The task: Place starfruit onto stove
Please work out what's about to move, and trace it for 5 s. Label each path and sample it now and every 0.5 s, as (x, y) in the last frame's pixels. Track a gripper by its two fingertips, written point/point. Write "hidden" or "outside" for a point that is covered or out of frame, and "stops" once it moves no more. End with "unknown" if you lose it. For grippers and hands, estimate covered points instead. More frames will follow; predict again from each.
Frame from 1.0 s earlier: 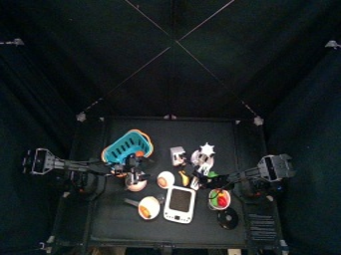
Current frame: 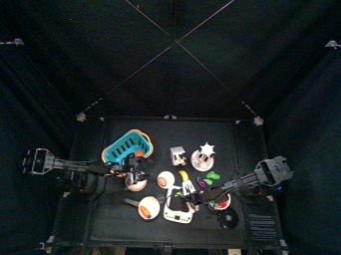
green toy starfruit: (180, 195) hidden hidden hidden hidden (179, 203) stops
robot's right gripper: (183, 199)/(181, 188) (183, 204)/(177, 195) (182, 203)/(174, 196) (182, 204)/(174, 196) (183, 204)/(174, 195) (182, 203)/(175, 192) (187, 202)/(183, 193) (184, 204)/(184, 204) (185, 205)/(185, 205) (185, 203)/(185, 202) (185, 199)/(185, 199)

